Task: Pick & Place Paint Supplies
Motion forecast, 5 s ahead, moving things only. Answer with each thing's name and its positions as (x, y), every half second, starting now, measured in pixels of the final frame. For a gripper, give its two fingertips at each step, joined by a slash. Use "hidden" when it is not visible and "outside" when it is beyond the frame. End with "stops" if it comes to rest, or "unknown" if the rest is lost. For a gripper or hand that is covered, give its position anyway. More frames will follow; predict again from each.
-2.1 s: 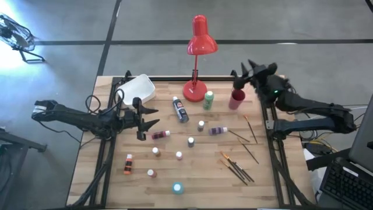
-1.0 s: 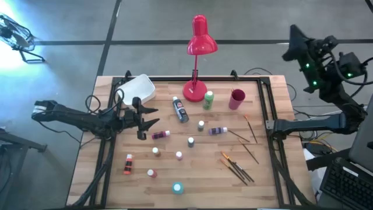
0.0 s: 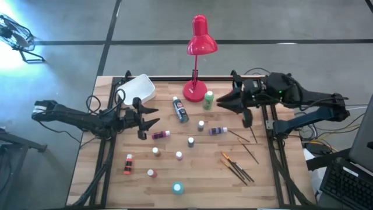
orange-tipped paintbrush: (233, 165) (233, 165) (233, 165) (233, 165) (233, 165) (233, 165) (233, 165) (233, 162) (233, 157) hidden hidden
robot's right gripper: (217, 104)/(216, 101) (217, 134)/(217, 130) (235, 155)/(237, 150) (225, 154)/(229, 149) (220, 156)/(223, 152) (218, 154)/(223, 150) (221, 155)/(224, 151) (222, 154)/(223, 152) (226, 149)/(226, 149) (226, 128)/(226, 128) (237, 102)/(237, 102)

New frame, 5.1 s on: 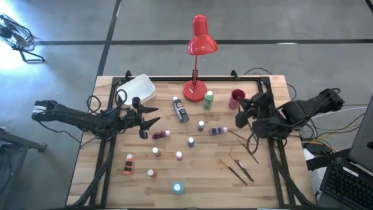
orange-tipped paintbrush: hidden hidden hidden hidden (238, 81) (237, 81) (238, 85) (239, 89) (238, 94) stops
robot's right gripper: (239, 99)/(239, 99) (253, 81)/(253, 81) (253, 78)/(253, 78) (244, 78)/(244, 78) (233, 65)/(233, 65) (235, 68)/(236, 68) (239, 77)/(240, 77) (239, 82)/(239, 82) (238, 87)/(238, 87) stops

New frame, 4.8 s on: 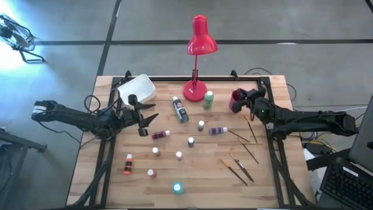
robot's left gripper: (156, 105)/(158, 113) (156, 105)/(158, 113) (156, 105)/(158, 114) (157, 105)/(159, 113) (158, 107)/(160, 114) (160, 96)/(163, 103) (167, 96)/(171, 103) stops
robot's right gripper: (237, 90)/(238, 89) (237, 84)/(242, 82) (226, 83)/(230, 79) (212, 100)/(214, 96) (209, 102)/(213, 97) (212, 98)/(217, 93) (210, 102)/(215, 96) (206, 99)/(211, 94) (205, 94)/(210, 90) (206, 92)/(210, 89) (206, 91)/(209, 89)

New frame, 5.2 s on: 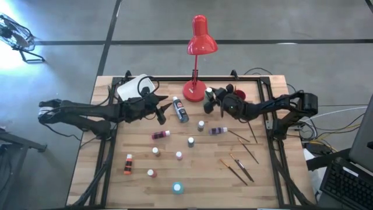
green paint bottle: (208, 97) (204, 96) (203, 97) (201, 99) (199, 102) (196, 105) (191, 109) (187, 113) (183, 116) stops
robot's left gripper: (167, 97)/(171, 103) (167, 97)/(171, 103) (167, 97)/(171, 103) (169, 97)/(172, 103) (169, 97)/(173, 103) (173, 100)/(175, 107) (176, 104)/(178, 115) (185, 109)/(186, 121) (184, 107)/(185, 120) (186, 108)/(186, 121) (186, 110)/(186, 118)
robot's right gripper: (206, 91)/(209, 88) (202, 90)/(204, 87) (200, 91)/(203, 88) (200, 94)/(202, 90) (200, 96)/(202, 92) (193, 101)/(194, 97) (188, 107)/(188, 102) (179, 110)/(179, 106) (181, 114)/(181, 109) stops

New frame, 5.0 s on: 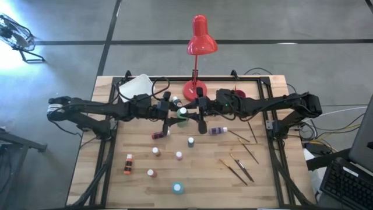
green paint bottle: (182, 117) (181, 113) (180, 111) (180, 111) (182, 111) (188, 104) (188, 107) (188, 107) (187, 107) (182, 103) (165, 93)
robot's left gripper: (186, 110)/(186, 118) (182, 106)/(183, 113) (182, 103)/(183, 111) (182, 103)/(183, 111) (182, 104)/(183, 112) (182, 92)/(184, 109) (183, 91)/(185, 107) (187, 93)/(189, 106) (188, 97)/(188, 103) (184, 95)/(185, 101) (161, 81)/(164, 85)
robot's right gripper: (181, 114)/(180, 110) (193, 116)/(193, 105) (188, 119)/(188, 110) (176, 120)/(178, 107) (174, 116)/(175, 109) (183, 107)/(185, 101) (182, 109)/(184, 103) (182, 110)/(184, 104) (182, 110)/(184, 104) (183, 112)/(187, 103) (190, 116)/(195, 104)

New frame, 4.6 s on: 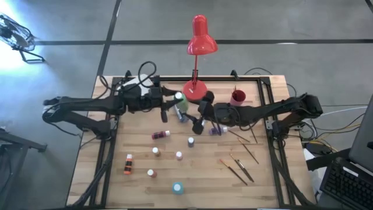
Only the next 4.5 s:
green paint bottle: (181, 103) (161, 90) (145, 80) (144, 79) stops
robot's left gripper: (180, 92)/(182, 97) (156, 78)/(160, 82) (141, 68)/(145, 71) (132, 66)/(136, 67) (135, 66)/(139, 67) (138, 68)/(142, 69) (138, 69)/(142, 69) (135, 69)/(145, 70) (132, 65)/(142, 67) (140, 78)/(145, 84)
robot's right gripper: (184, 113)/(189, 102) (191, 116)/(196, 104) (192, 109)/(198, 100) stops

